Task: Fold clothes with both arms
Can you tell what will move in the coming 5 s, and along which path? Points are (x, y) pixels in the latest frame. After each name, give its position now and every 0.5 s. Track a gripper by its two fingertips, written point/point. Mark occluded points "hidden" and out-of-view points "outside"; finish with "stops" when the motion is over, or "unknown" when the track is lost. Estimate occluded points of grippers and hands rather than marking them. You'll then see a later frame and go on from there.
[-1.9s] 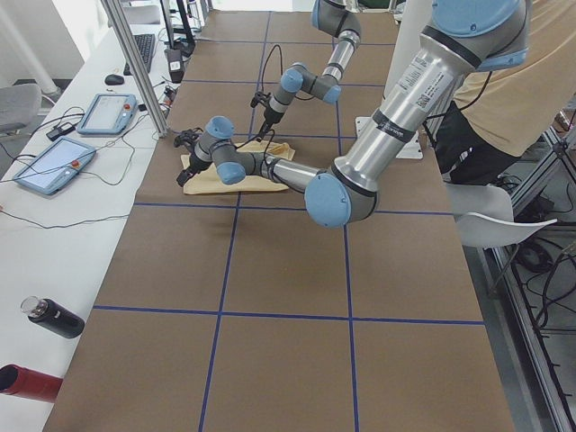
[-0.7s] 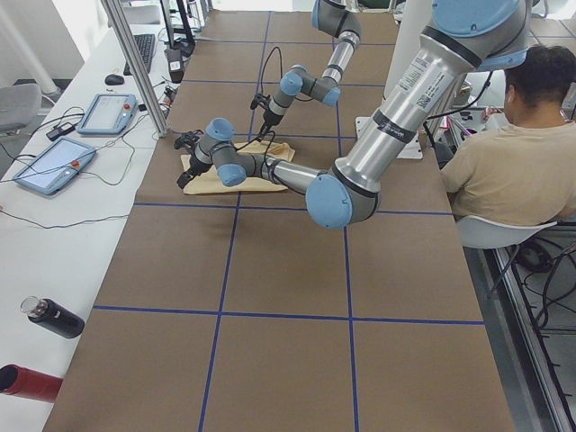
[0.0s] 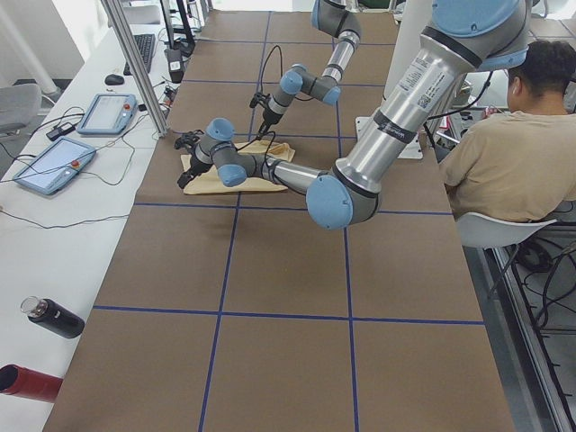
pale yellow shirt: (237, 167) (254, 151) (265, 140) stops
robot's left gripper: (182, 187)/(198, 175) (182, 186)/(198, 174) (182, 186)/(198, 174) (183, 186)/(198, 174) (183, 186)/(198, 174) (183, 186)/(198, 175) (183, 188)/(199, 176) (183, 188)/(199, 176) (184, 189)/(200, 177) (185, 187)/(201, 175) (199, 178)/(212, 163)
robot's right gripper: (258, 140)/(258, 140) (269, 123)/(269, 123) (285, 112)/(285, 112) (284, 115)/(287, 109) (280, 125)/(285, 113) (282, 130)/(286, 116) (283, 130)/(286, 114) (283, 124)/(285, 109) (287, 107)/(287, 92) (285, 105)/(285, 90) (273, 107)/(275, 95)

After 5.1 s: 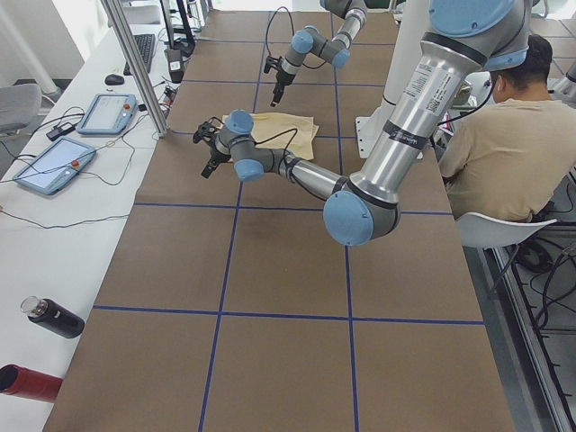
robot's left gripper: (204, 176)/(217, 160) (259, 157)/(265, 139) (300, 157)/(300, 140) (306, 159)/(305, 149) (306, 160)/(306, 150) (309, 162)/(308, 151) (311, 160)/(310, 151) (312, 154)/(312, 154) stops
robot's right gripper: (272, 107)/(274, 95) (273, 102)/(276, 91) (274, 101)/(276, 90) (274, 101)/(276, 90) (274, 101)/(276, 90) (274, 101)/(276, 90) (274, 101)/(276, 90) (276, 102)/(279, 92) (288, 114)/(295, 105) (299, 125)/(306, 117) (297, 131)/(304, 124)

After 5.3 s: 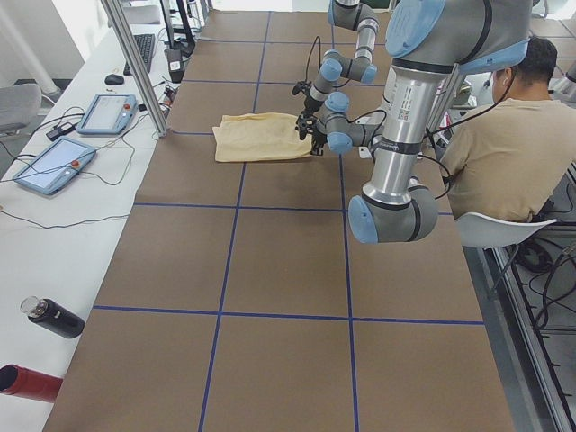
pale yellow shirt: (265, 138) (265, 138) (265, 137) (265, 135) (267, 133) (279, 132) (287, 131) (281, 133) (277, 134) stops
robot's left gripper: (312, 154)/(312, 154) (312, 154)/(312, 154) (312, 154)/(312, 154) (312, 152)/(312, 152) (316, 130)/(316, 129) (330, 107)/(330, 107) (301, 117)/(301, 117) (270, 136)/(270, 136) (259, 146)/(261, 141) (252, 147)/(259, 132) (252, 149)/(259, 133)
robot's right gripper: (297, 131)/(304, 124) (297, 130)/(304, 124) (299, 128)/(301, 125) (299, 125)/(299, 125) (306, 109)/(307, 109) (325, 91)/(325, 91) (298, 96)/(298, 96) (269, 107)/(269, 106) (254, 113)/(256, 111) (251, 114)/(257, 104) (257, 122)/(262, 110)

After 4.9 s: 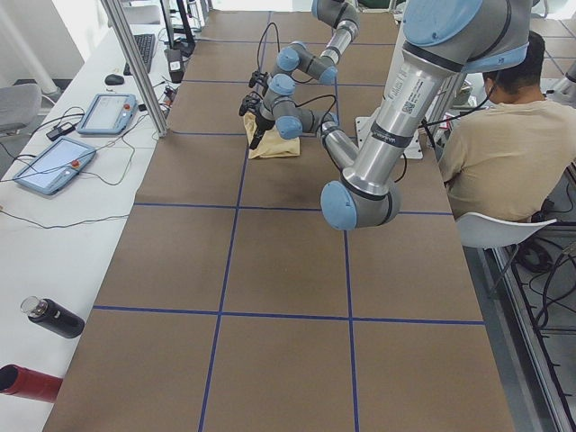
robot's left gripper: (252, 149)/(259, 133) (252, 148)/(259, 133) (252, 147)/(259, 132) (259, 148)/(268, 132) (252, 164)/(266, 149) (230, 215)/(250, 198) (243, 282)/(259, 256) (265, 297)/(276, 267) (271, 305)/(281, 274) (275, 311)/(284, 280) (278, 313)/(286, 281)
robot's right gripper: (257, 122)/(263, 111) (248, 118)/(251, 104) (240, 112)/(243, 98) (243, 86)/(245, 75) (261, 43)/(260, 33) (286, 11)/(283, 2) (310, 7)/outside (309, 12)/(308, 5) stops

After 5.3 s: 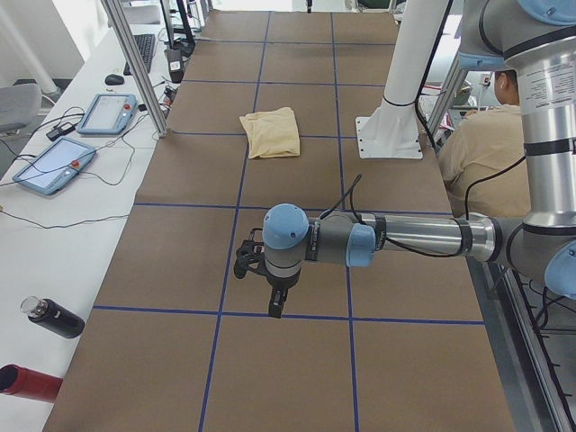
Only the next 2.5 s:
robot's left gripper: (277, 311)/(286, 280) (277, 310)/(286, 279) (277, 310)/(286, 278) (280, 313)/(288, 281) (285, 317)/(292, 285) (287, 319)/(294, 286)

